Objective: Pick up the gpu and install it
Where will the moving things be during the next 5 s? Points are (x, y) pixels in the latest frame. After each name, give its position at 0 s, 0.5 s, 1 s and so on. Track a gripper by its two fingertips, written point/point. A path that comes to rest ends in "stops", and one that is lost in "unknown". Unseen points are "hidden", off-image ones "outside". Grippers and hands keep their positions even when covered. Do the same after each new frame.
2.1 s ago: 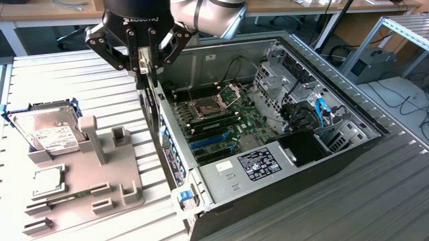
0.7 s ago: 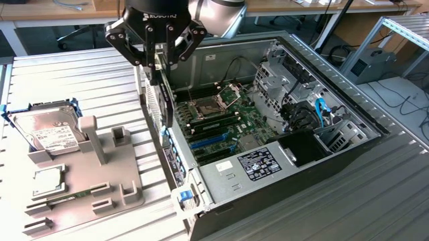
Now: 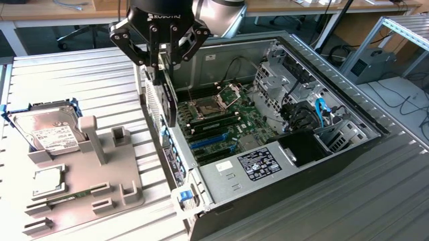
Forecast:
graphics card: (166, 89) (171, 89) (175, 90) (180, 90) (184, 91) (188, 91) (191, 90) (194, 90) (198, 89) (201, 88) (202, 88)
gripper: (169, 81)/(159, 82) (174, 80)/(164, 82) (178, 82)/(168, 83) (182, 83)/(173, 84) (187, 82)/(177, 83) (191, 82)/(181, 83) (195, 82)/(186, 83) (200, 81)/(191, 82) (203, 81)/(194, 82) stops

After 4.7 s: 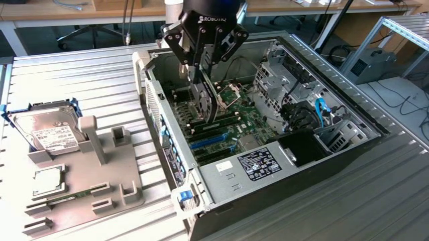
graphics card: (202, 88) (202, 88) (202, 88) (204, 88) (207, 88) (209, 88) (211, 88) (213, 88) (215, 88) stops
gripper: (204, 80)/(195, 81) (204, 79)/(195, 80) (204, 79)/(195, 80) (204, 80)/(196, 81) (208, 80)/(199, 82) (211, 81)/(202, 82) (213, 81)/(205, 82) (215, 81)/(207, 83) stops

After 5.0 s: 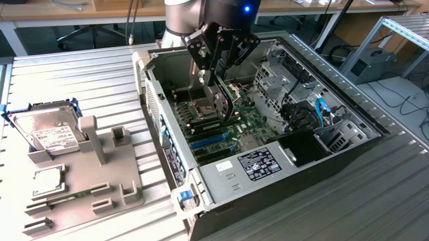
graphics card: (217, 89) (217, 89) (220, 90) (224, 90) (229, 90) (233, 90) (241, 89) stops
gripper: (217, 82)/(209, 83) (218, 82)/(210, 84) (219, 83)/(211, 84) (221, 83)/(213, 84) (225, 83)/(217, 84) (235, 83)/(228, 84) (244, 84)/(237, 85) stops

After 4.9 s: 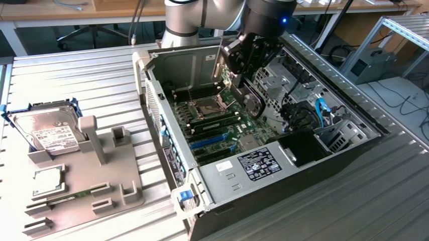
gripper: (244, 83)/(238, 85) (245, 83)/(239, 85) (246, 83)/(240, 85) (248, 83)/(242, 85) (250, 82)/(245, 85) (252, 82)/(247, 85) stops

